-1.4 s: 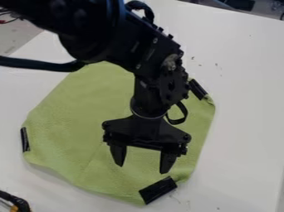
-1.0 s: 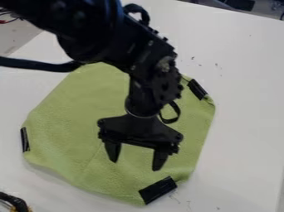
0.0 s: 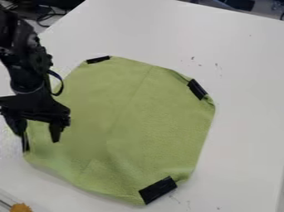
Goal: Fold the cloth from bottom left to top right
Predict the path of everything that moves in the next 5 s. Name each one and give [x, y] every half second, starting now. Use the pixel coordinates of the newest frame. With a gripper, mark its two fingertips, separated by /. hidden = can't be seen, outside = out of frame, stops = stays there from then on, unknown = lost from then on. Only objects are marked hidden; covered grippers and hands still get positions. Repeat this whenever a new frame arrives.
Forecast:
green cloth with black taped corners: [123, 127] [123, 127] [122, 128] [112, 130] [73, 143] [69, 139] [97, 131] [125, 127] [141, 128] [142, 130] [142, 130]
black robot gripper: [20, 136]/[55, 142] [3, 143]/[31, 149] [9, 146]/[25, 150] [8, 148]/[15, 149] outside outside [113, 78]/[118, 79] [143, 78]/[148, 79] [170, 81]/[174, 81] [151, 82]/[174, 89] [144, 76]/[174, 87]

